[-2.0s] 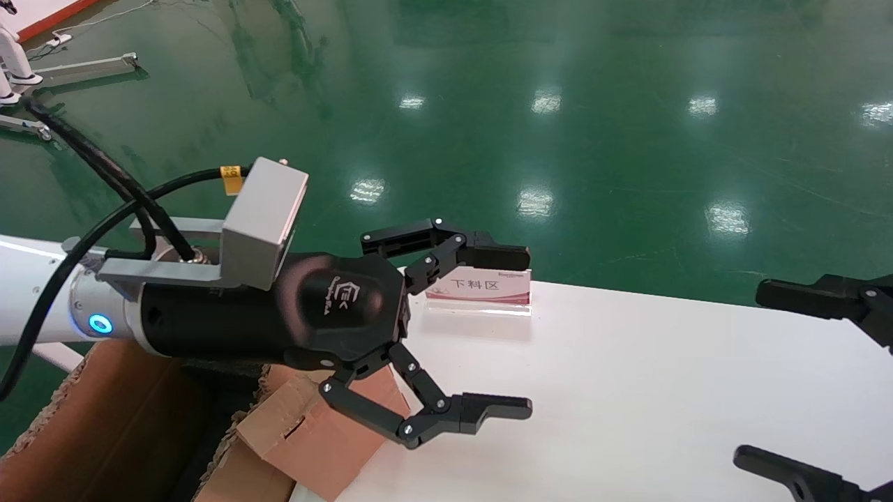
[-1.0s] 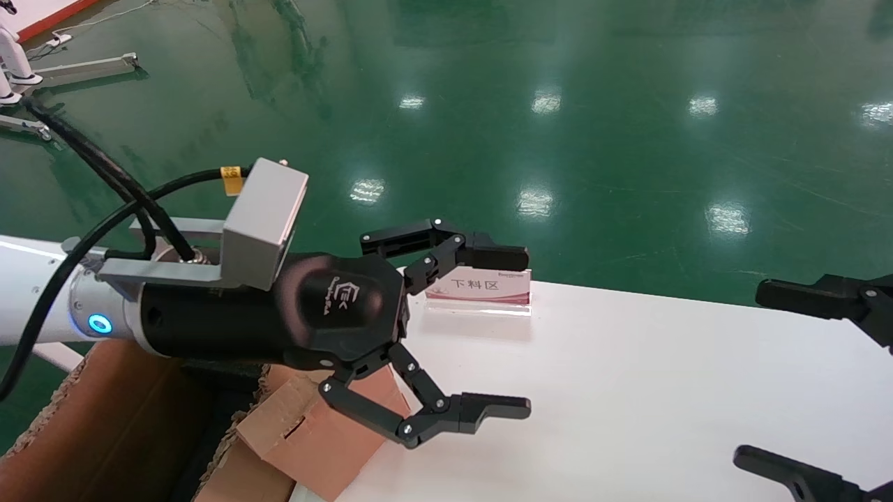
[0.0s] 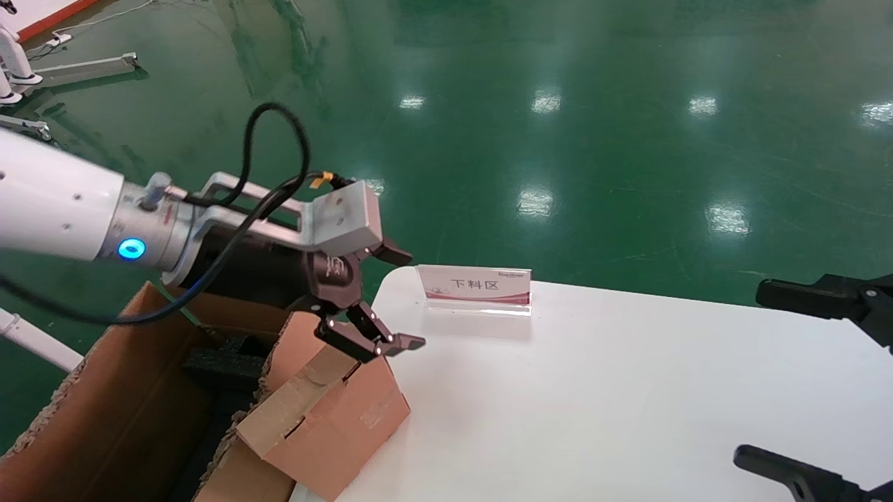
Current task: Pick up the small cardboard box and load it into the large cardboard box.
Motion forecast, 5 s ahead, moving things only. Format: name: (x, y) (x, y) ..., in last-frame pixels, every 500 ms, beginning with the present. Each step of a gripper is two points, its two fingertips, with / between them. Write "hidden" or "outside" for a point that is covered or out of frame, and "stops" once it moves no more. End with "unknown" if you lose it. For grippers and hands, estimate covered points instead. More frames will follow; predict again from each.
small cardboard box: (326, 411) (326, 411) (326, 411) (326, 411) (326, 411) (326, 411) (326, 411) (326, 411) (325, 410) (323, 404) (330, 365)
robot's left gripper: (422, 345)/(419, 277) (394, 332)/(376, 276) (378, 361)/(354, 309) (346, 397)/(322, 344) (324, 423)/(300, 369) (323, 432)/(298, 379) (330, 429)/(305, 378) (331, 428)/(308, 379) (330, 423)/(312, 386) (327, 415)/(317, 395) (335, 375)/(328, 361)
robot's right gripper: (744, 457)/(760, 289) (744, 457)/(760, 289) (744, 457)/(760, 289) (744, 457)/(760, 289) (744, 457)/(760, 289) (744, 457)/(760, 289) (744, 457)/(760, 289) (744, 456)/(760, 289) (744, 456)/(760, 289) (731, 434)/(746, 299) (716, 394)/(725, 323)

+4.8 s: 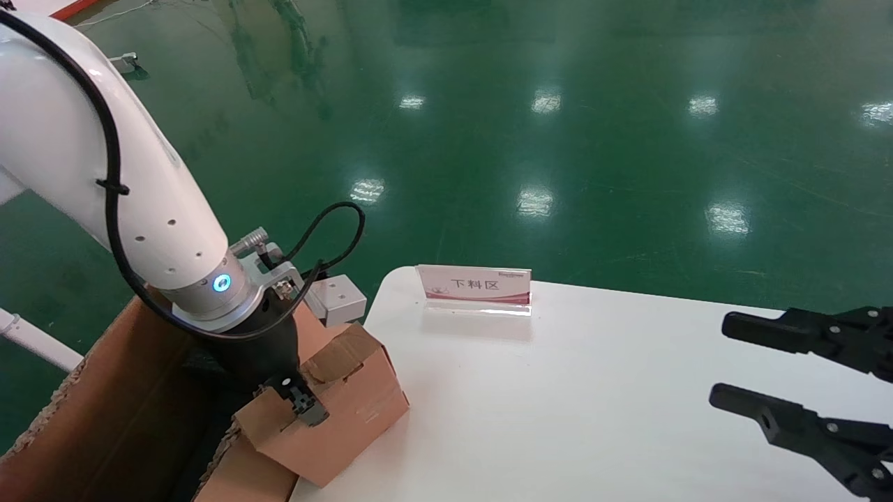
small cardboard box: (324, 404) (339, 307) (287, 223) (234, 139) (167, 229) (93, 315) (67, 360) (74, 391) (95, 416) (105, 422) (100, 420)
robot's left gripper: (330, 400)/(323, 386) (336, 312)/(327, 299) (277, 200)/(267, 187) (224, 174)/(213, 160) (189, 245)/(179, 229) (55, 339)/(42, 323) (32, 366)/(15, 355) (53, 395)/(37, 388) (86, 414)/(72, 408) (109, 418)/(96, 413) (104, 412)/(91, 406)
robot's right gripper: (722, 414)/(734, 311) (713, 374)/(718, 339) (713, 360)/(714, 352) (713, 360)/(714, 352) (713, 379)/(719, 335) (723, 418)/(736, 308) (739, 447)/(754, 293) (744, 455)/(760, 289) stops

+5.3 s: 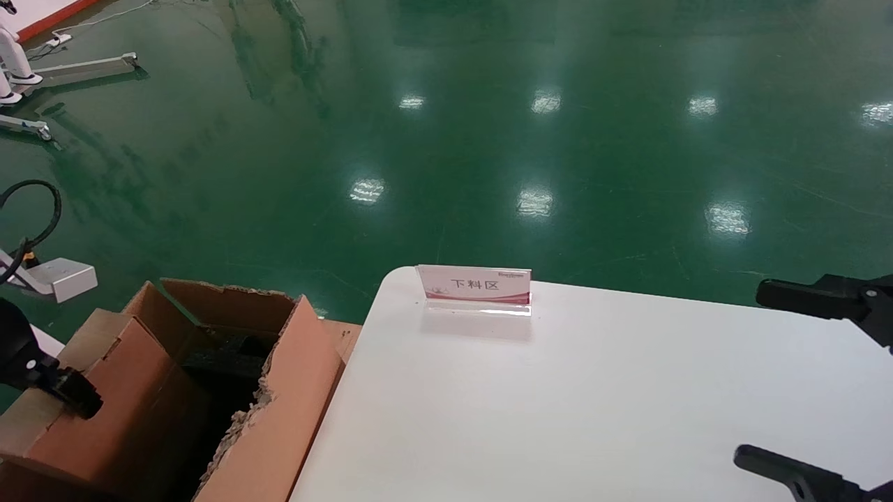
small cardboard box: (98, 416) (104, 414) (110, 420) (113, 425) (112, 427) (110, 427) (106, 423) (102, 421) (110, 420) (155, 437) (177, 455)
robot's left gripper: (104, 404)/(91, 398) (110, 401)/(97, 394) (115, 414)/(102, 407) (115, 420)/(102, 414) (114, 420)/(100, 414) (115, 420)/(98, 413) (120, 422)/(90, 409) (126, 422)/(81, 403) (124, 410)/(75, 388) (122, 401)/(72, 377) (146, 379)/(101, 351)

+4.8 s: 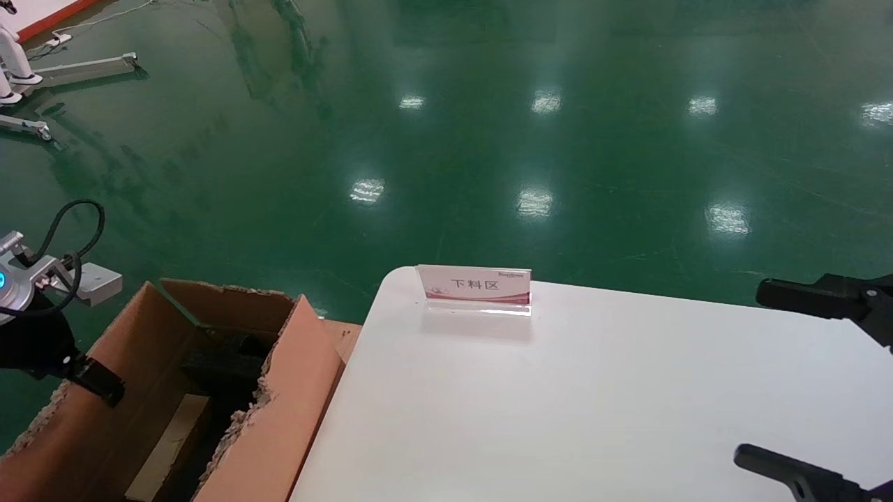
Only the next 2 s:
robot's left gripper: (130, 392)/(82, 367) (182, 350)/(144, 320) (244, 321)/(219, 279) (275, 321)/(257, 270) (294, 317)/(279, 264)

